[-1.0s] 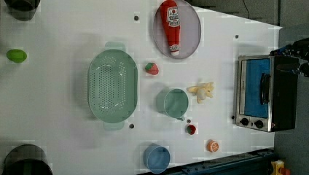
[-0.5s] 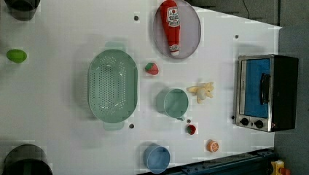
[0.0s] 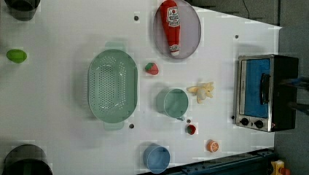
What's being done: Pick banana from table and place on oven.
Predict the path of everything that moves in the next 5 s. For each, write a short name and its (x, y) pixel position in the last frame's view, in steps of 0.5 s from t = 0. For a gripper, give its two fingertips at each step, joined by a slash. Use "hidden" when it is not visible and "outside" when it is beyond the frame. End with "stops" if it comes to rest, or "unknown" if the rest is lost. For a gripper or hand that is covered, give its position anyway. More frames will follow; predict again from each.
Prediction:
peeled toy banana: (202, 91) (202, 91) (202, 91) (202, 91) (207, 92) (215, 87) (247, 84) (285, 83) (297, 93) (294, 100) (289, 97)
black robot gripper: (279, 83)/(287, 104) (222, 89)/(234, 106) (206, 89)/(218, 105) (200, 90)/(210, 103) (202, 92)/(208, 98) (211, 87)/(217, 94) (242, 84)/(250, 92) (283, 82)/(291, 92) (295, 91)/(303, 100) (291, 100)/(299, 106) (288, 93)/(296, 102)

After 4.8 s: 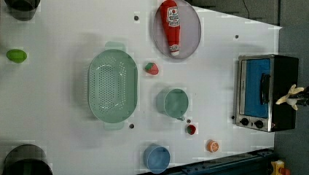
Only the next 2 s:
black robot gripper: (288, 97)/(296, 103) (288, 87)/(296, 100) (290, 82)/(296, 100) (280, 90)/(293, 109) (274, 94)/(292, 114)

